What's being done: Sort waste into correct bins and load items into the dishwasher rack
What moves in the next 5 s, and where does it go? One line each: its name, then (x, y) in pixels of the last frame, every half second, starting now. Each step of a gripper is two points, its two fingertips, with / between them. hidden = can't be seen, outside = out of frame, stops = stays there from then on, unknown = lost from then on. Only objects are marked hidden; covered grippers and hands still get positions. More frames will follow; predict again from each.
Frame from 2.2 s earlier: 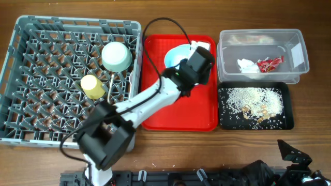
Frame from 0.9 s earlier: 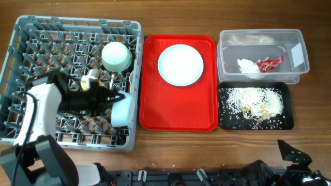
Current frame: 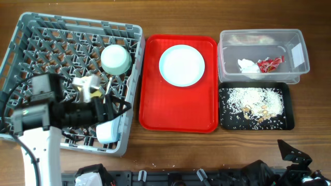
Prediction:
light blue bowl: (109, 129) (111, 127) (118, 123) stops
light blue plate: (182, 66) (182, 66) (182, 66) (182, 66) (181, 66) (175, 69) (153, 56) (133, 44) (133, 40) stops
robot's left gripper: (115, 111)/(129, 105) (127, 96)/(133, 94) (133, 76)/(135, 76) (153, 51)/(162, 50) (198, 76)/(210, 79) (196, 66)/(196, 66) (116, 23)/(116, 23) (113, 33)/(115, 16) (136, 47)/(160, 40) (115, 41)/(142, 35) (162, 43)/(162, 43)

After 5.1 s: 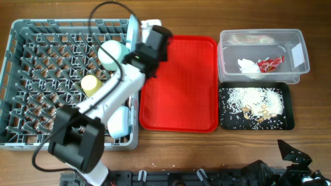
robot's left gripper: (154, 44)/(154, 44) (114, 26)/(124, 22) (110, 38)/(132, 32) (105, 38)/(131, 30) (105, 38)/(130, 30) (105, 38)/(130, 30) (105, 38)/(130, 30) (105, 38)/(130, 30) (105, 38)/(130, 30) (33, 85)/(70, 73) (33, 117)/(64, 108)
robot's right gripper: (279, 141)/(264, 163) (279, 141)/(264, 163) (279, 141)/(264, 163) (279, 141)/(264, 163) (280, 141)/(264, 164) (300, 94)/(270, 99) (270, 92)/(262, 105) (243, 97)/(273, 98) stops

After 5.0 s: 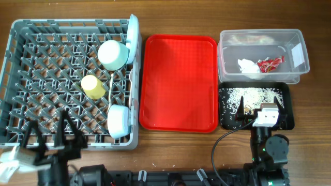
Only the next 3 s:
robot's left gripper: (33, 117)/(64, 108) (67, 91)/(88, 90) (81, 98)/(100, 92) (82, 100)/(109, 97) stops

